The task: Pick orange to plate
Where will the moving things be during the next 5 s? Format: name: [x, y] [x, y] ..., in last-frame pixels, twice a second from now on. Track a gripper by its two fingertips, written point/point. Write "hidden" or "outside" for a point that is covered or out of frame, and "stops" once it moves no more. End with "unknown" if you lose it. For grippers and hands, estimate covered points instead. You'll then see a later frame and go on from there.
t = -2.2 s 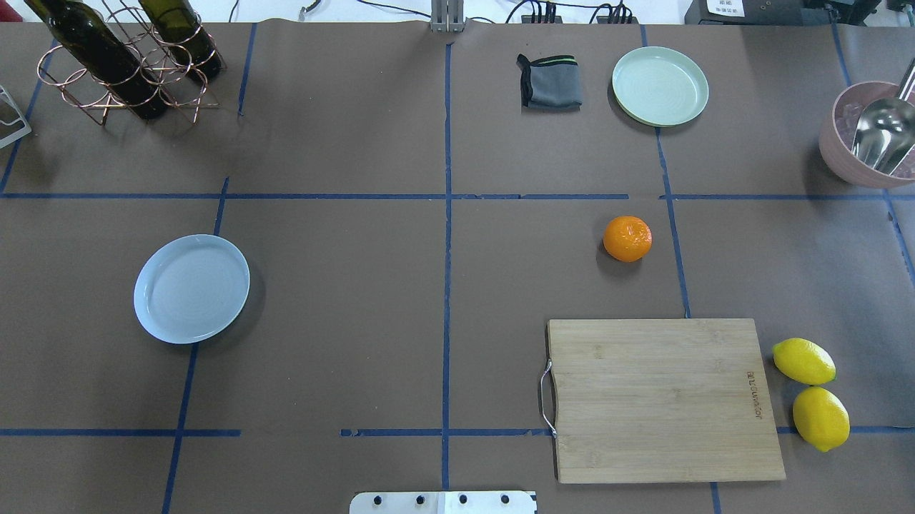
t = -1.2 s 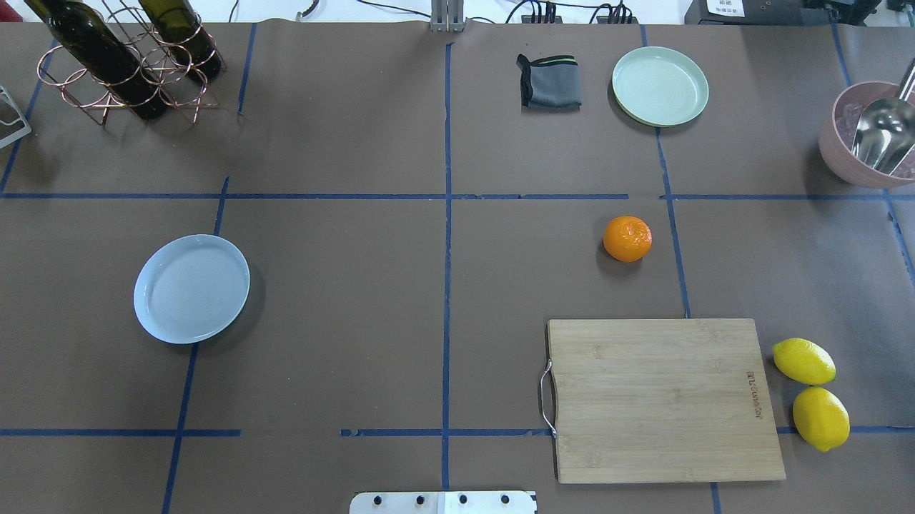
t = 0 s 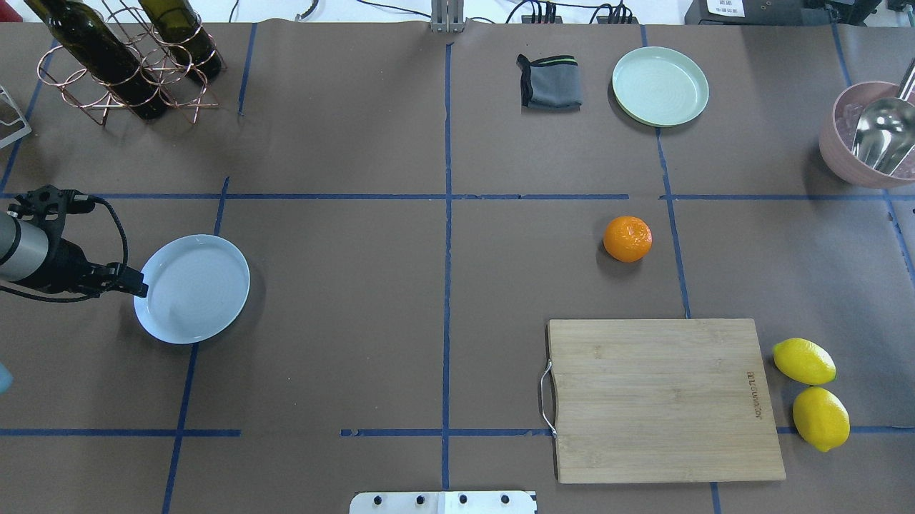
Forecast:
light blue plate: [192, 288] [192, 288] [210, 284] [231, 280] [315, 274] [423, 268] [445, 267] [451, 267] stops
robot's left gripper: [98, 289]/[143, 290] [108, 290]/[148, 290] [129, 287]/[154, 287] [164, 281]/[165, 281] [264, 258]/[265, 258] [378, 276]/[379, 276] [399, 276]/[401, 275] [357, 265]/[396, 250] [330, 263]/[375, 245] stops
robot's right gripper: outside outside outside outside outside [907, 215]/outside [890, 221]/outside [779, 238]/[826, 229] [631, 254]/[680, 252] [601, 235]/[650, 233] [600, 238]/[648, 235]

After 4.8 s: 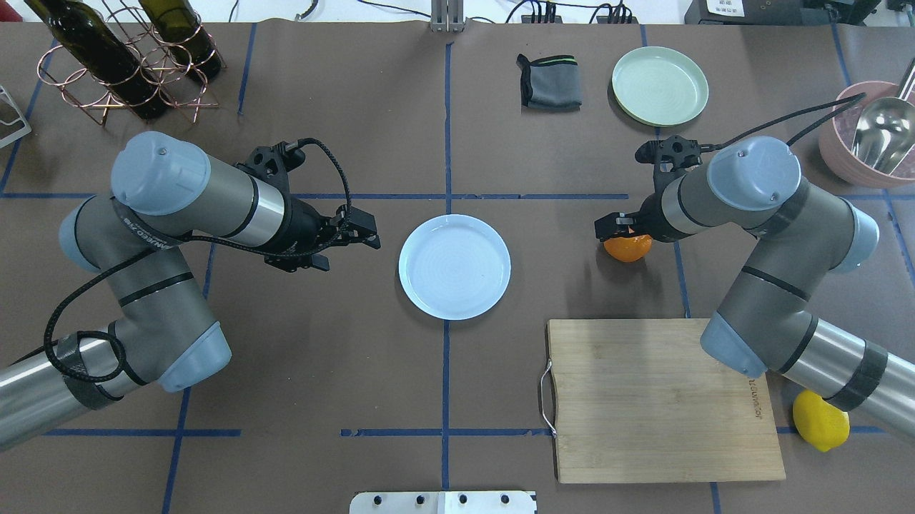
orange: [626, 238] [626, 238] [622, 236] [576, 242] [494, 257] [460, 264] stops
robot's left gripper: [328, 263]/[374, 244] [326, 262]/[372, 242] [314, 267]/[361, 248] [295, 272]/[342, 253] [259, 274]/[306, 253] [256, 273]/[303, 253] [258, 273]/[305, 253] [258, 273]/[305, 253] [220, 271]/[268, 257] [76, 253]/[123, 263] outside
robot's right gripper: [600, 236]/[649, 233] [599, 240]/[647, 237] [599, 242]/[641, 239] [558, 227]/[601, 228] [455, 256]/[500, 263] [431, 257]/[475, 263] [431, 268]/[474, 274] [424, 267]/[475, 274] [454, 227]/[507, 238] [609, 170]/[663, 186] [815, 160]/[870, 160]

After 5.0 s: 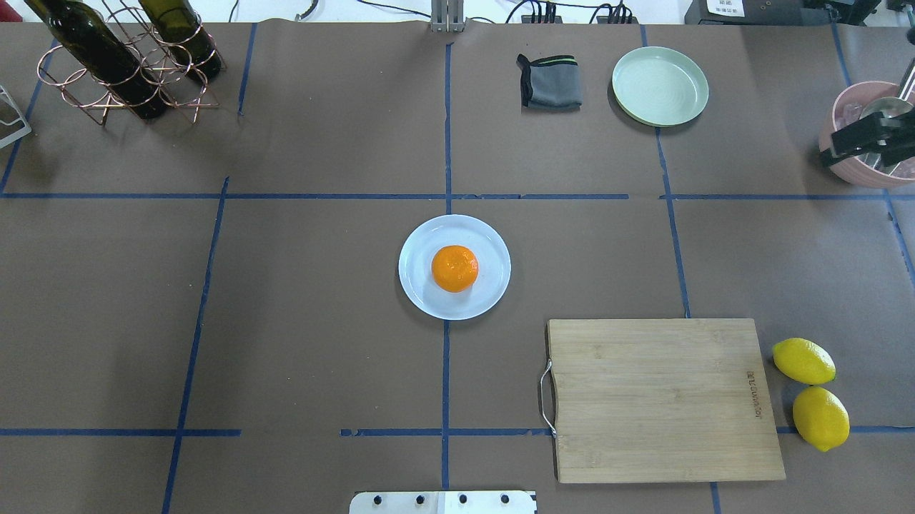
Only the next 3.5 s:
robot's right gripper: [825, 161]/[881, 160] outside outside outside outside outside outside outside

